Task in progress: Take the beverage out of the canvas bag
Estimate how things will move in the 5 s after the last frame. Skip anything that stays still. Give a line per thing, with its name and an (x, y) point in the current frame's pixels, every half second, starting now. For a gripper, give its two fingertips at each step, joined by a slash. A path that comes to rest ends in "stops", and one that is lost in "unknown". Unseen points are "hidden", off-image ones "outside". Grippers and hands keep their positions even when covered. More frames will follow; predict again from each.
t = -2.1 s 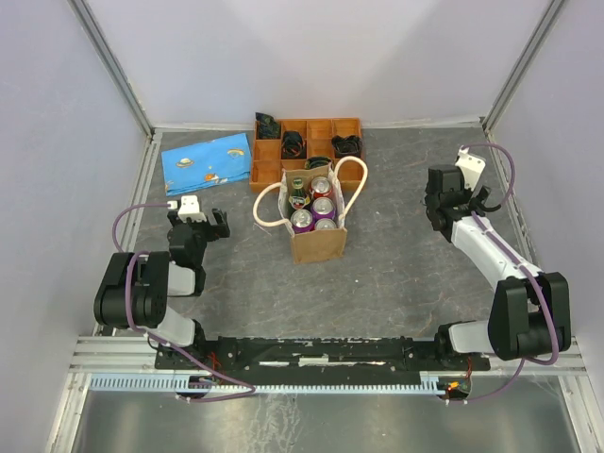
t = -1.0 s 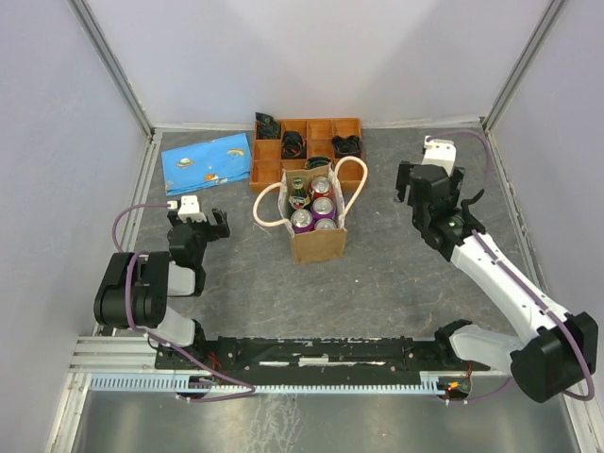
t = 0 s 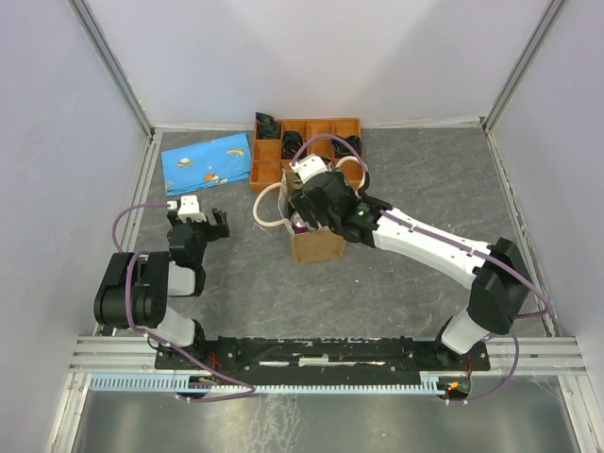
red cola can: hidden (322, 231) hidden hidden hidden hidden hidden hidden (412, 200) stops
robot's right gripper: (312, 213)/(338, 196) (311, 234)/(337, 216) (311, 233)/(338, 217) (312, 239)/(334, 224) (313, 238)/(332, 226) (321, 222)/(342, 209) (333, 183)/(358, 171) (420, 148)/(451, 149) (414, 179)/(440, 180) (402, 195)/(425, 197) (400, 192)/(426, 197)

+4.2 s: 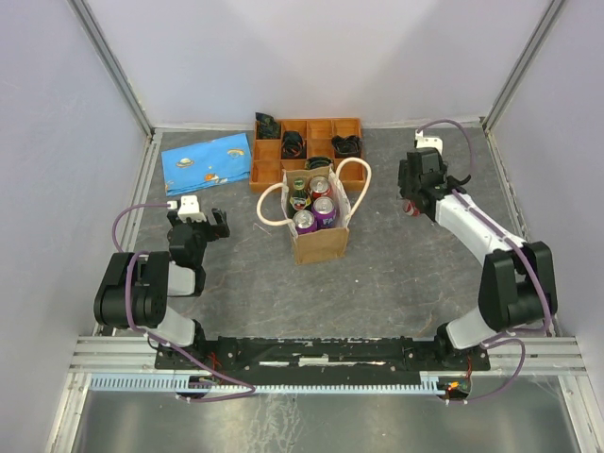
robot's right gripper: (407, 189)/(431, 190) (402, 195)/(425, 198) (399, 186)/(429, 191) (391, 149)/(427, 151) (315, 199)/(344, 183) (306, 232)/(331, 213) (307, 237)/(333, 219) (311, 206)/(339, 195) (315, 202)/(339, 197) stops

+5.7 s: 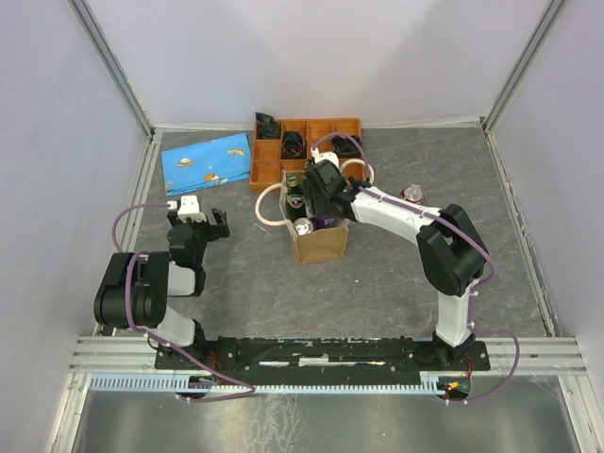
purple soda can: (326, 215) (328, 213) (338, 174) hidden (395, 168) (385, 191) (378, 208) (376, 206) (376, 206) (376, 206) hidden
robot's right gripper: (314, 210)/(336, 205) (315, 208)/(336, 202) (325, 165)/(350, 156) (392, 124)/(423, 123) (391, 153)/(418, 152) (373, 181)/(397, 178) (366, 199)/(389, 197) (364, 197)/(386, 195) (369, 182)/(397, 181) (382, 152)/(415, 153) (322, 191)/(351, 181)

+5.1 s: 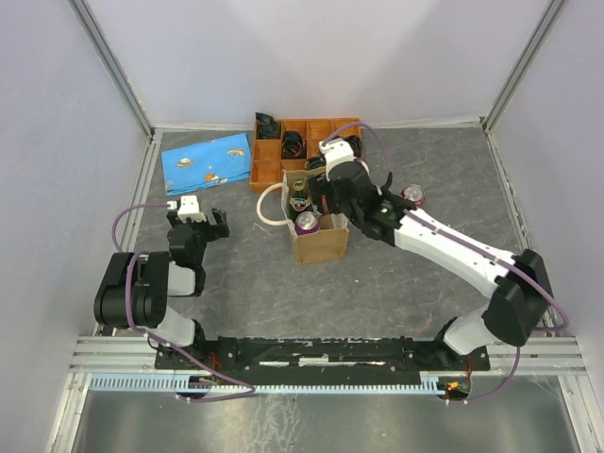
purple soda can: (307, 226) (307, 226) hidden hidden hidden hidden hidden hidden hidden (411, 234) (411, 236)
robot's right gripper: (315, 197)/(343, 186) (295, 223)/(322, 211) (292, 229)/(319, 217) (295, 232)/(316, 223) (299, 231)/(319, 220) (296, 192)/(319, 180) (368, 159)/(399, 153) (422, 201)/(450, 205) (406, 221)/(431, 225) (403, 226)/(427, 231) (397, 223)/(427, 231)

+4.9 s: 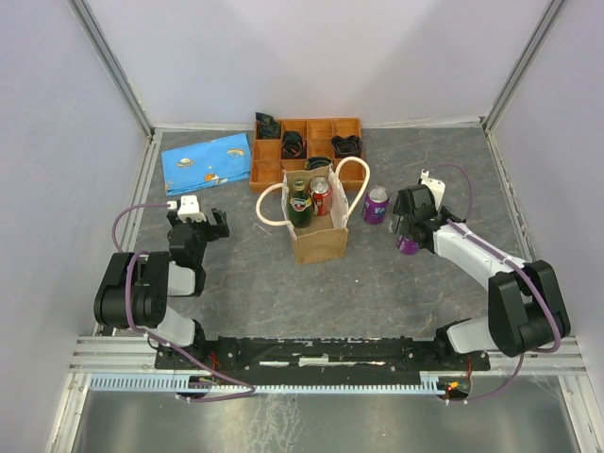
red cola can: (321, 196) (321, 196) (321, 196) (321, 196) (321, 196) (321, 196) (321, 196) (321, 196) (321, 196) (322, 194) (323, 174)
robot's right gripper: (398, 227)/(427, 234) (402, 209)/(434, 218) (357, 176)/(394, 172) (318, 179)/(341, 171) (309, 184)/(333, 177) (308, 183)/(335, 177) (309, 187)/(335, 182) (310, 190)/(335, 186) (311, 190)/(332, 186) (313, 186)/(334, 181) (315, 165)/(338, 158)

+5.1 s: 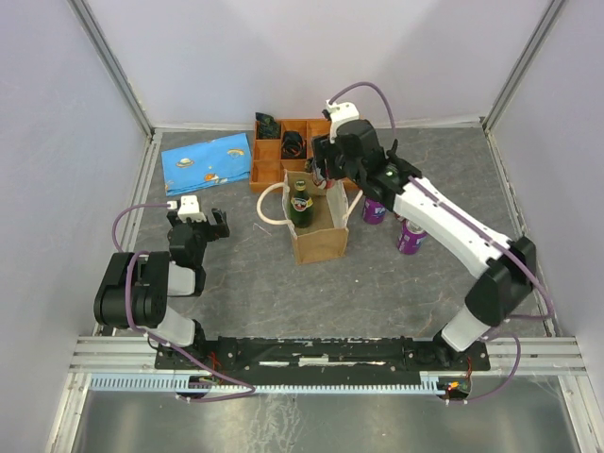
red cola can: (324, 172) (366, 164) (391, 228) (382, 230) (379, 233) (379, 233) (379, 233) (379, 233) (379, 233) hidden (379, 233)
robot's right gripper: (316, 163)/(339, 155) (373, 147)/(403, 142) (379, 216)/(405, 211) (371, 220)/(396, 217) (369, 222)/(393, 221) (369, 223)/(394, 222) (371, 216)/(396, 215) (372, 207)/(372, 207) (357, 229)/(357, 229) (338, 237)/(338, 237) (329, 242)/(329, 242)

